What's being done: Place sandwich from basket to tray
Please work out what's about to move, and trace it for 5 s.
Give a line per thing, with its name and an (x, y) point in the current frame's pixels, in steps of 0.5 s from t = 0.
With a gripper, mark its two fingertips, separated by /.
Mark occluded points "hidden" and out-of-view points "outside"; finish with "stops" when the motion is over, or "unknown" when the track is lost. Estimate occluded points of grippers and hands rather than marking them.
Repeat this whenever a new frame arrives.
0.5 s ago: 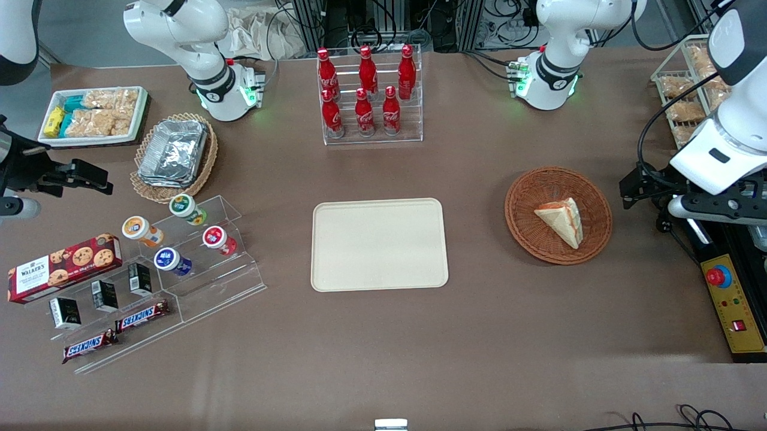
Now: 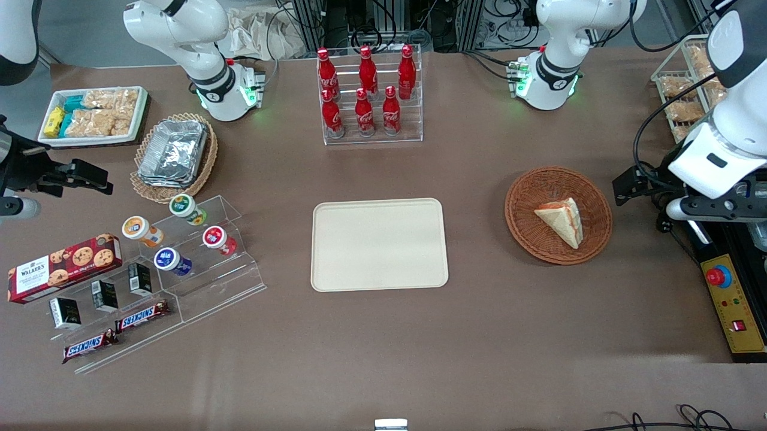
triangular sandwich: (562, 220) (562, 220) (562, 220) (562, 221) (562, 223) (562, 225) (568, 224) (572, 207) (497, 211) (440, 231) (426, 244)
gripper: (617, 202)/(666, 204) (599, 208)/(636, 190) (578, 214)/(602, 191) (565, 217)/(585, 196) (559, 226)/(575, 203) (559, 223)/(568, 211) (565, 219)/(570, 214) (571, 196)/(580, 192) (494, 191)/(503, 189) (432, 214)/(440, 214) (423, 231)/(430, 231)

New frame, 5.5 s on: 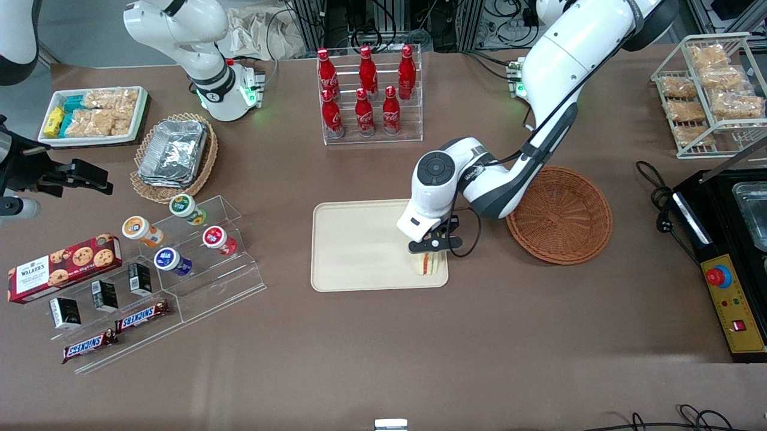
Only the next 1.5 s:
gripper: (420, 239)/(436, 237) (412, 239)/(444, 236) (420, 241)/(455, 234) (486, 217)/(525, 201)

